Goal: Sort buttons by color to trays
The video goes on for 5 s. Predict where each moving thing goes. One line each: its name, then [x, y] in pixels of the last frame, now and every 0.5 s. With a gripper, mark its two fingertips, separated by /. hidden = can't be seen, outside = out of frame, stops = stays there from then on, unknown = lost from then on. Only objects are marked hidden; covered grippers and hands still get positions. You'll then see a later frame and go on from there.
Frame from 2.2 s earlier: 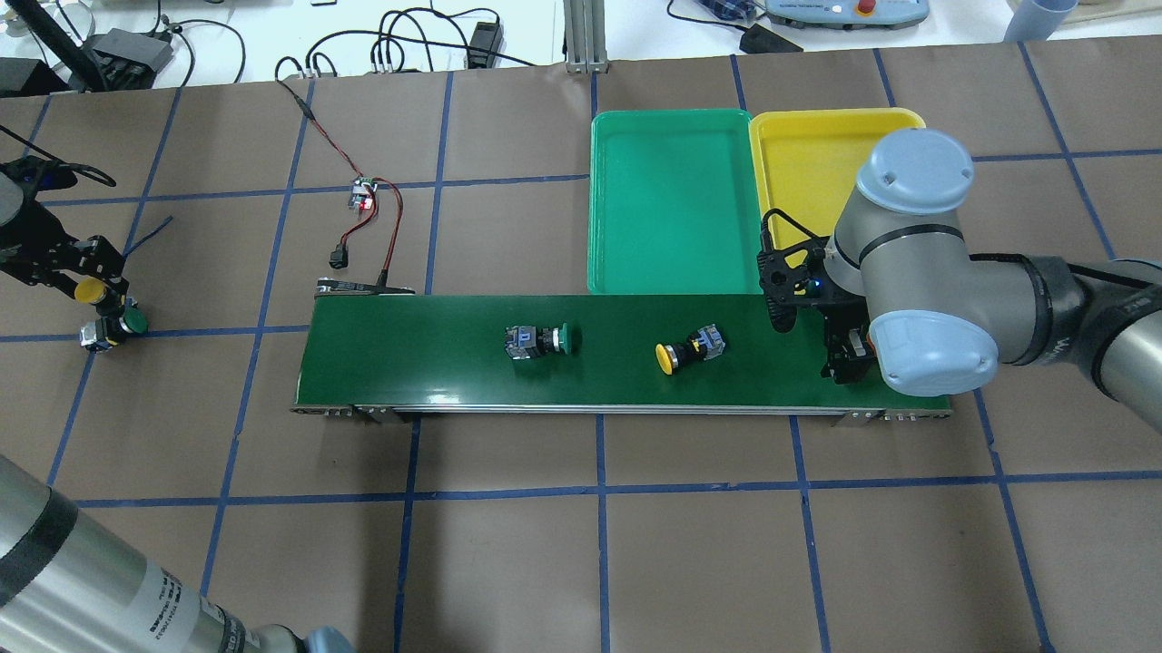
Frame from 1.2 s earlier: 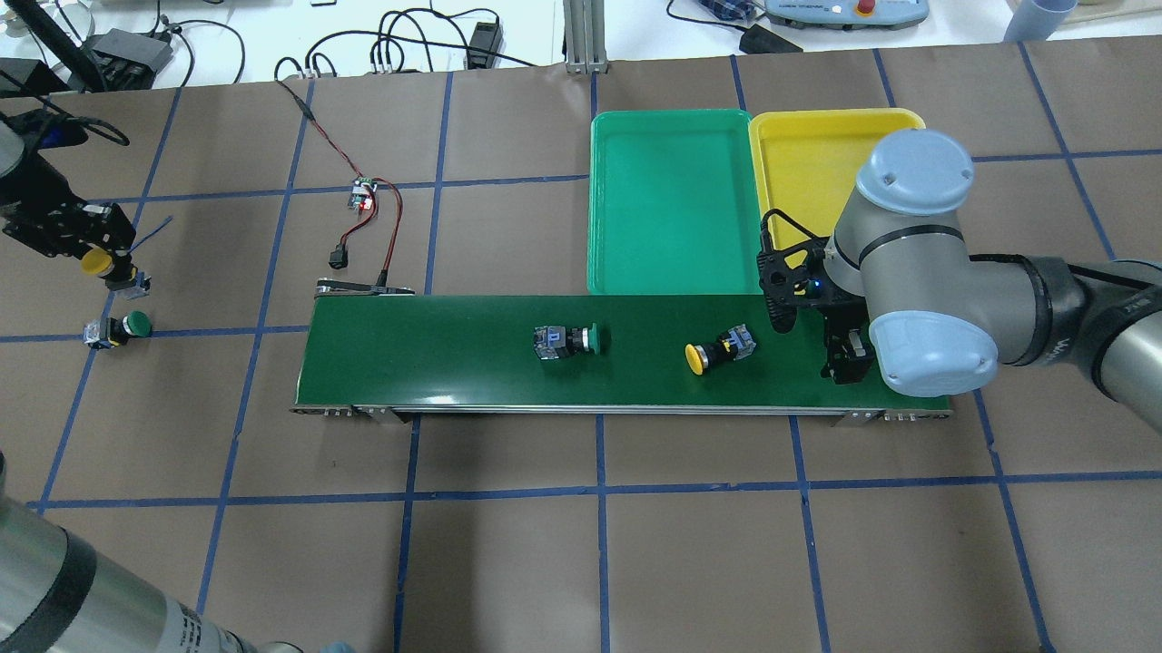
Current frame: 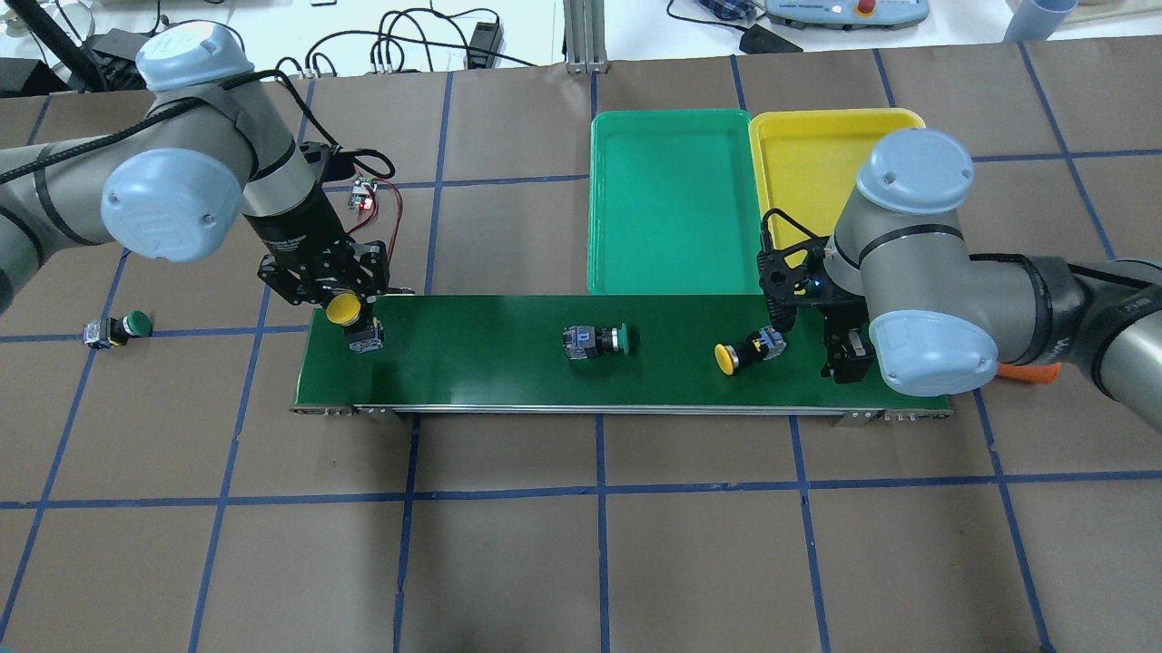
yellow push button: [750, 350] [764, 351] [777, 350] [788, 350] [798, 348] [800, 323] [807, 272] [822, 226] [828, 238] [828, 238] hidden
green push button: [597, 341] [610, 341] [622, 341] [634, 341] [646, 341] [661, 341] [674, 341] [686, 341] [699, 341] [713, 341] [725, 341]
yellow push button: [356, 323] [381, 319] [393, 322] [411, 323] [441, 324] [485, 328] [498, 328] [510, 328] [523, 328] [535, 328] [546, 328]
robot's left gripper: [346, 317]/[371, 314] [375, 308]/[400, 308] [380, 316]/[405, 315] [379, 328]/[447, 322] [428, 325]/[497, 316] [431, 310]/[501, 303] [269, 287]/[336, 278] [125, 309]/[185, 316] [76, 307]/[126, 331] [74, 313]/[117, 342] [101, 317]/[139, 344]
robot's right gripper: [829, 370]/[812, 307] [829, 370]/[812, 307] [829, 370]/[812, 307] [828, 370]/[811, 307] [825, 363]/[812, 317] [821, 347]/[815, 324] [824, 273]/[819, 251] [836, 235]/[832, 212] [845, 252]/[835, 198] [844, 305]/[831, 244] [806, 354]/[796, 290]

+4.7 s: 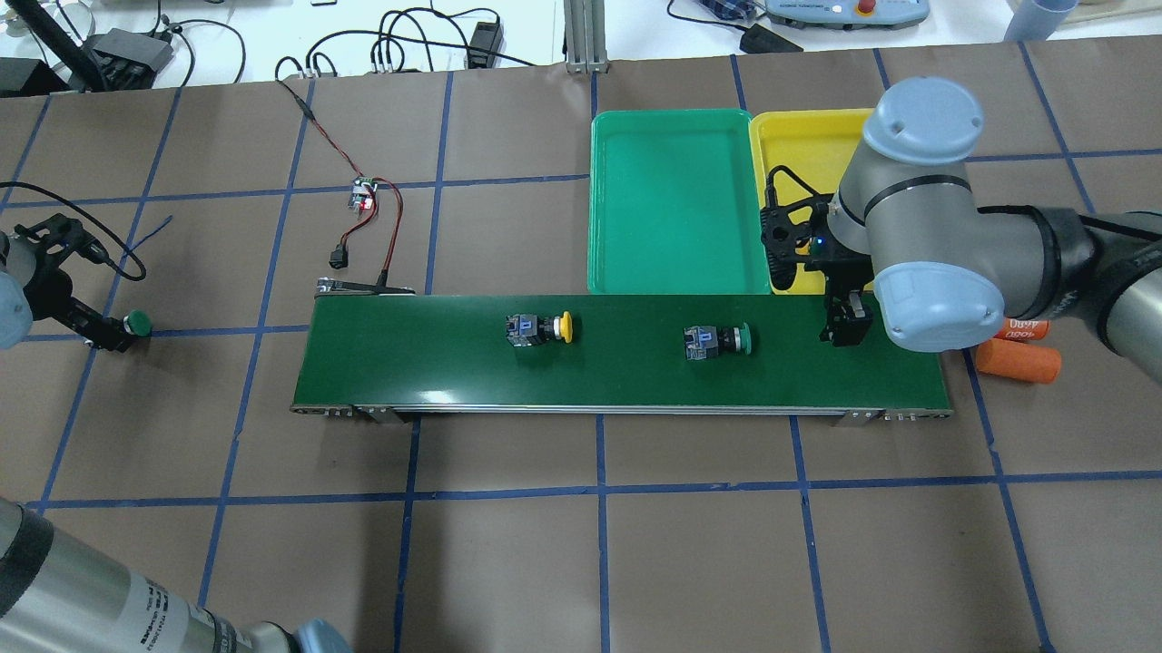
green push button: [719, 341] [731, 341] [744, 341] [755, 341] [767, 341] [778, 339] [787, 335] [797, 332] [771, 311] [745, 289] [719, 267]
yellow push button: [539, 328] [552, 328] [564, 328] [576, 328] [588, 328] [601, 328] [614, 328] [628, 328] [640, 328] [652, 328] [665, 328]
green push button: [116, 330] [115, 330] [121, 330] [216, 314] [324, 319] [376, 330] [400, 340] [424, 350] [436, 350] [448, 350] [459, 350]
robot's left gripper: [86, 316]/[127, 345] [111, 321]/[140, 341] [123, 325]/[141, 337] [218, 302]/[241, 311] [319, 313]/[348, 312] [386, 334]/[417, 326] [381, 340]/[431, 324] [366, 300]/[437, 279] [365, 253]/[450, 232] [329, 245]/[426, 223] [292, 240]/[393, 224]
robot's right gripper: [830, 333]/[816, 269] [799, 368]/[789, 304] [794, 377]/[786, 313] [794, 377]/[786, 313] [793, 377]/[786, 313] [793, 377]/[786, 313] [792, 369]/[786, 315] [791, 348]/[789, 325] [778, 276]/[774, 253] [747, 247]/[743, 226] [742, 255]/[736, 226]

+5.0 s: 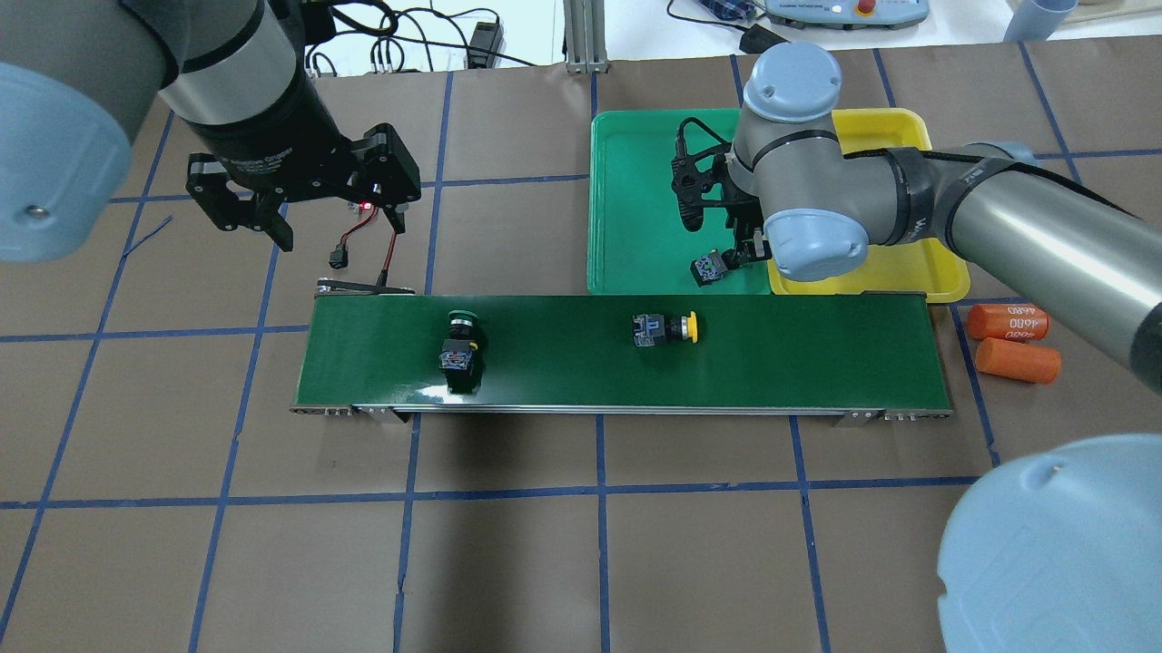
yellow push button: [665, 328] [680, 328] [695, 328] [710, 328] [724, 328] [738, 328] [752, 328] [764, 328] [779, 328] [794, 328] [810, 329]
green push button: [459, 350] [475, 348] [490, 346] [503, 345] [517, 345] [530, 345] [544, 345] [555, 345] [570, 345] [585, 345] [600, 345]
robot's left gripper: [292, 240]/[393, 224] [271, 232]/[373, 218] [255, 224]/[358, 209] [230, 224]/[333, 206] [205, 212]/[308, 190] [206, 220]/[310, 199] [206, 225]/[309, 203] [206, 229]/[310, 208] stops
robot's right gripper: [742, 255]/[736, 226] [761, 268]/[749, 208] [798, 301]/[787, 238] [826, 343]/[816, 277] [825, 360]/[814, 296] [824, 363]/[813, 298] stops

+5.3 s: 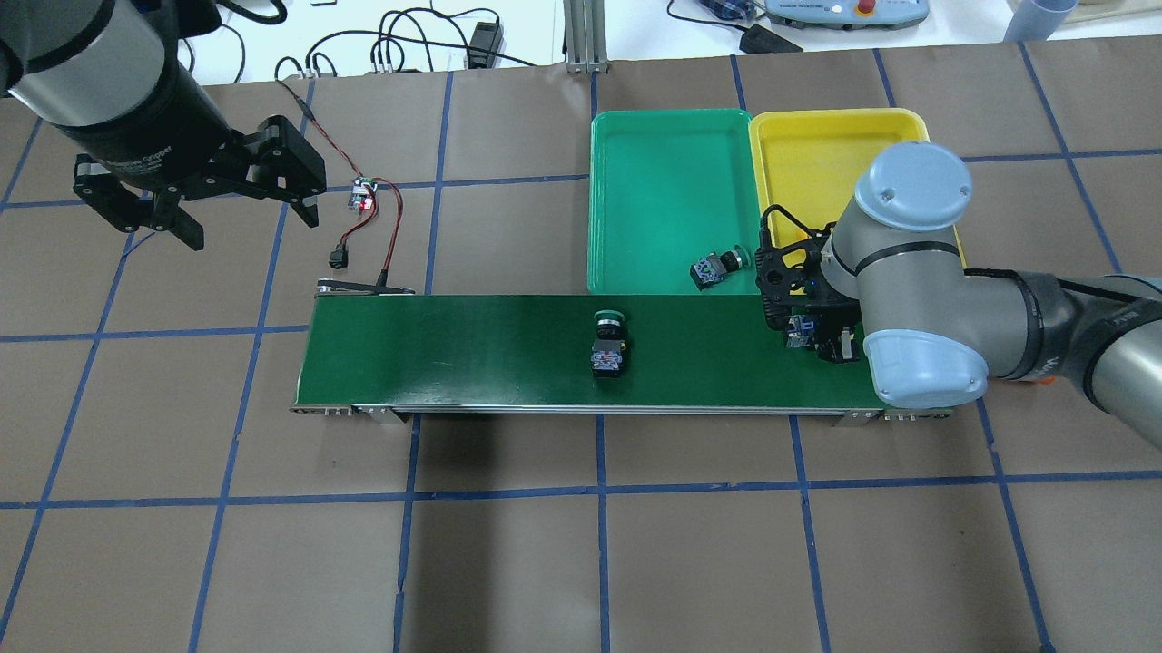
yellow push button: [819, 330] [827, 298] [851, 255] [893, 250] [893, 250] [893, 250] [893, 250] hidden hidden hidden hidden
green push button: [608, 345] [623, 345] [637, 345] [652, 345] [659, 345] [677, 345] [689, 345] [706, 345] [719, 345] [733, 345] [746, 345]
robot's right gripper: [816, 347]/[810, 317] [824, 313]/[818, 291] [861, 260]/[855, 239] [914, 262]/[905, 235] [926, 269]/[908, 211] [912, 275]/[888, 214] [864, 314]/[852, 251] [834, 319]/[855, 263] [817, 302]/[875, 270] [810, 297]/[878, 282] [808, 292]/[880, 286]

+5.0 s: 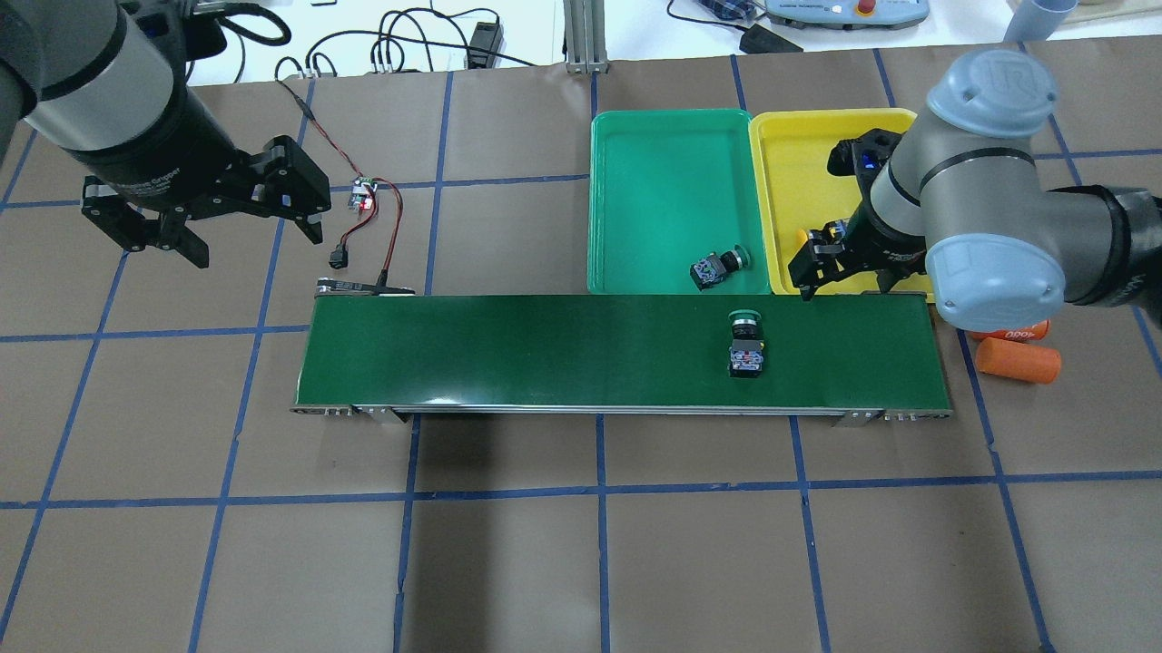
green push button: [746, 345] [761, 345] [770, 345] [788, 345] [802, 345] [815, 345] [810, 346] [804, 300] [750, 225] [684, 222] [668, 230]
robot's right gripper: [808, 292]/[880, 286] [804, 294]/[876, 288] [794, 299]/[865, 292] [775, 322]/[844, 312] [772, 345]/[841, 335] [775, 352]/[838, 343] [795, 355]/[827, 350] [797, 304]/[830, 299] [733, 225]/[763, 220] [674, 219]/[715, 214] [678, 202]/[748, 195]

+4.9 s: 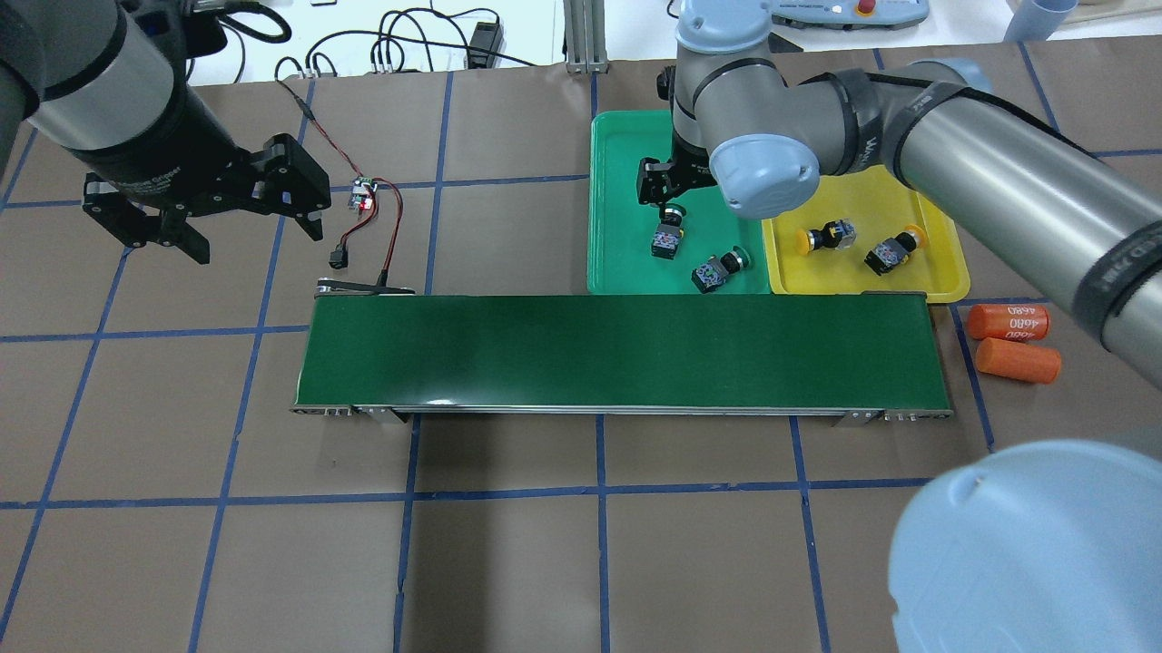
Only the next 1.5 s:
robot's right gripper: [670, 209]/[736, 202] [727, 184]/[810, 179] [786, 201]/[892, 196] [781, 208]/[887, 200]

